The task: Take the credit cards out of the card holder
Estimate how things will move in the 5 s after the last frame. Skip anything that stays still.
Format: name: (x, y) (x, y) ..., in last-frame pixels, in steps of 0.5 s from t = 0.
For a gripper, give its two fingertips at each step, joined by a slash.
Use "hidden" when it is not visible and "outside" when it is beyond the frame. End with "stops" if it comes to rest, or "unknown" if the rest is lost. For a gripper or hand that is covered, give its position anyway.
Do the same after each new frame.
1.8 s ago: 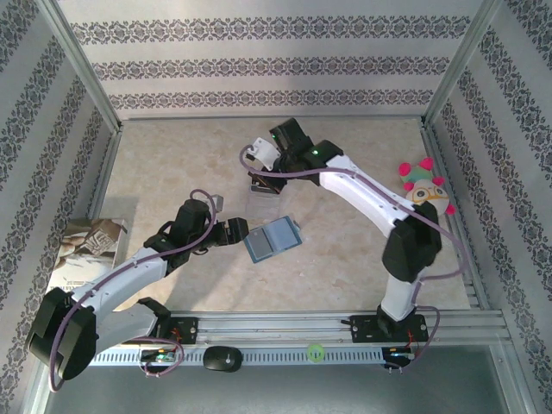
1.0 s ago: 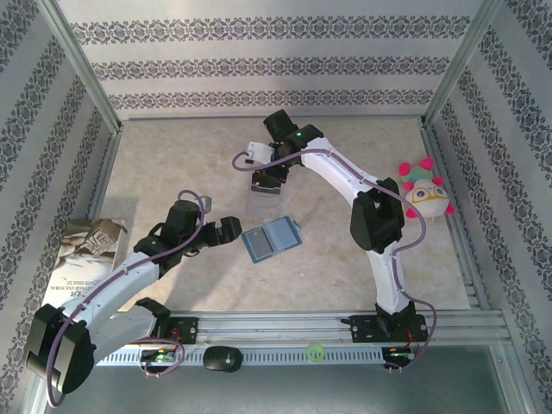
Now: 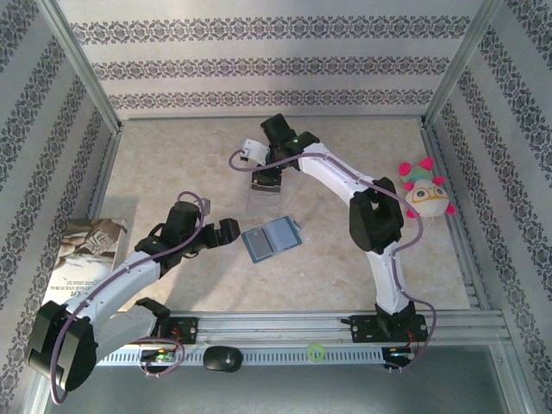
blue card holder: (272, 239) (272, 239) (272, 239) (272, 239) (276, 242) (281, 245) (284, 246) stops
black credit card: (260, 244) (260, 244) hidden hidden (265, 245) (268, 244) stops
robot's left gripper: (212, 234)/(237, 228) (220, 239)/(240, 234) (217, 237)/(234, 232) (215, 239)/(231, 234) (226, 245)/(235, 243) (258, 241)/(259, 241) (267, 246)/(267, 245) (268, 248)/(268, 248) stops
robot's right gripper: (258, 174)/(262, 164) (263, 190)/(272, 183) (257, 250)/(266, 242) (256, 250)/(262, 244) (262, 247)/(262, 247) (272, 244)/(272, 244) (272, 245)/(272, 245) (273, 245)/(273, 245) (289, 245)/(291, 245) (288, 235)/(293, 235) (301, 254)/(304, 254)

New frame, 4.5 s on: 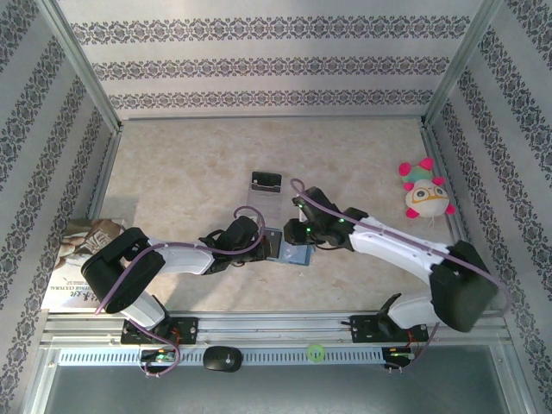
black credit card: (273, 244) (272, 245) (271, 246) (271, 248) (272, 247) (272, 246) (273, 246) (278, 245) (286, 244) stops
robot's right gripper: (287, 235)/(293, 235) (301, 254)/(304, 254) (280, 235)/(289, 234) (276, 240)/(281, 240) (279, 245)/(285, 246) (281, 243)/(284, 244) (280, 243)/(283, 244) (285, 242)/(286, 242) (290, 242)/(295, 242) (289, 242)/(297, 243) (291, 238)/(299, 239)

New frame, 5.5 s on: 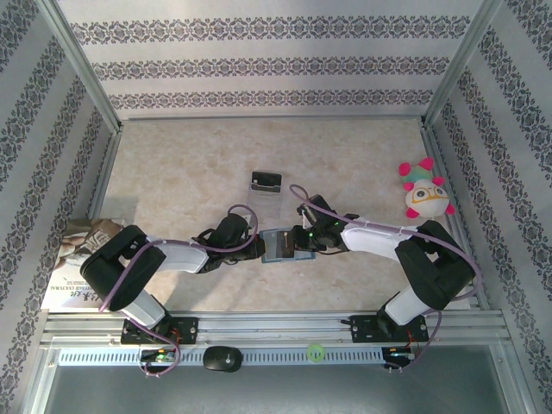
black credit card: (290, 244) (290, 244) (292, 242) (295, 240) (293, 223) (272, 181) (265, 167) (267, 167) (271, 168) (271, 173) (269, 179)
robot's left gripper: (264, 248)/(264, 248) (264, 247)/(265, 247) (264, 247)/(264, 247) (264, 247)/(264, 247) (254, 245)/(264, 244) (232, 233)/(255, 231) (217, 236)/(241, 232) stops
robot's right gripper: (289, 244)/(296, 244) (289, 244)/(295, 244) (288, 242)/(293, 242) (295, 240)/(296, 240) (299, 226)/(299, 226) (274, 176)/(274, 176) (262, 159)/(262, 158) (270, 164)/(270, 164) (271, 165)/(271, 164) (271, 171)/(271, 171) (268, 177)/(268, 176)

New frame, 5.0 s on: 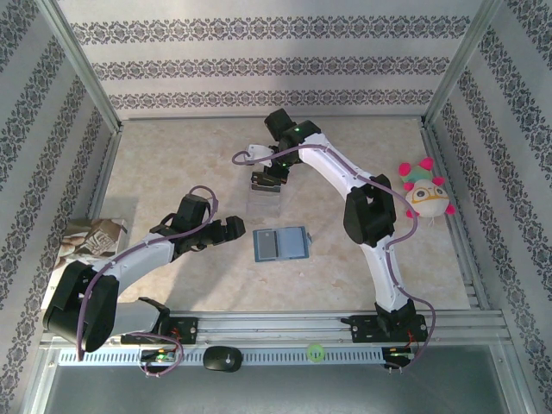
robot's left gripper: (219, 236)/(242, 229) (220, 235)/(243, 229) (219, 235)/(243, 228) (216, 235)/(239, 227) (211, 238)/(233, 230) (210, 241)/(231, 233) (215, 242)/(233, 236) (215, 238)/(234, 232) (215, 241)/(234, 236) (236, 247)/(245, 246) (252, 243)/(252, 243)
robot's right gripper: (268, 177)/(268, 176) (268, 176)/(268, 176) (267, 178)/(268, 172) (245, 176)/(250, 167) (262, 244)/(271, 236) (262, 250)/(271, 241) (262, 246)/(262, 246) (260, 244)/(269, 236) (263, 245)/(263, 244) stops

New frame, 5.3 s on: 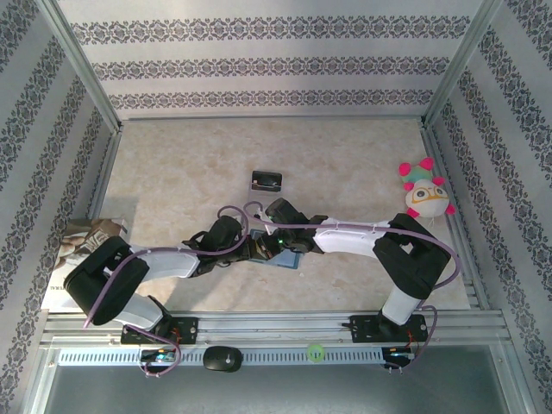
black credit card: (262, 247) (265, 247) (268, 247) (267, 249) (265, 249) (267, 248) (269, 247) (270, 246) (270, 246) (272, 246) (283, 246)
robot's right gripper: (260, 245)/(261, 245) (274, 246)/(274, 245) (296, 245)/(307, 242) (288, 258)/(291, 257) (283, 243)/(291, 241) (270, 244)/(276, 244) (275, 246)/(281, 246) (279, 244)/(283, 245) (277, 242)/(280, 243) (281, 243)/(281, 243) (293, 244)/(293, 244)

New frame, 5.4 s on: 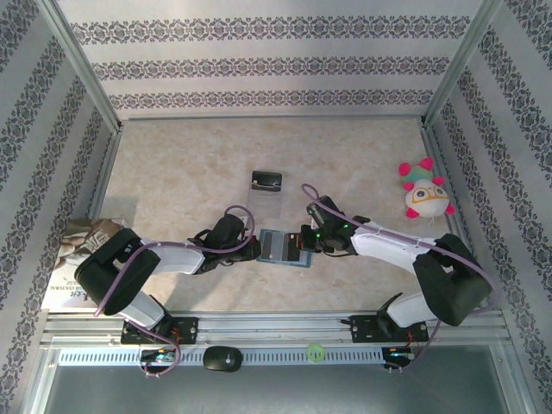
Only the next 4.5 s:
black credit card: (292, 247) (289, 245) (285, 243) (287, 229) (279, 191) (269, 177) stops
robot's left gripper: (260, 250)/(260, 250) (260, 249)/(260, 249) (260, 250)/(260, 250) (256, 252)/(265, 252) (236, 240)/(260, 239) (217, 238)/(243, 235) (208, 240)/(235, 235) stops
robot's right gripper: (300, 243)/(301, 243) (290, 240)/(291, 240) (284, 244)/(286, 244) (286, 227)/(287, 226) (275, 191)/(275, 190) (265, 172)/(265, 172) (265, 175)/(265, 175) (267, 174)/(268, 174) (267, 180)/(268, 178) (257, 169)/(262, 159)

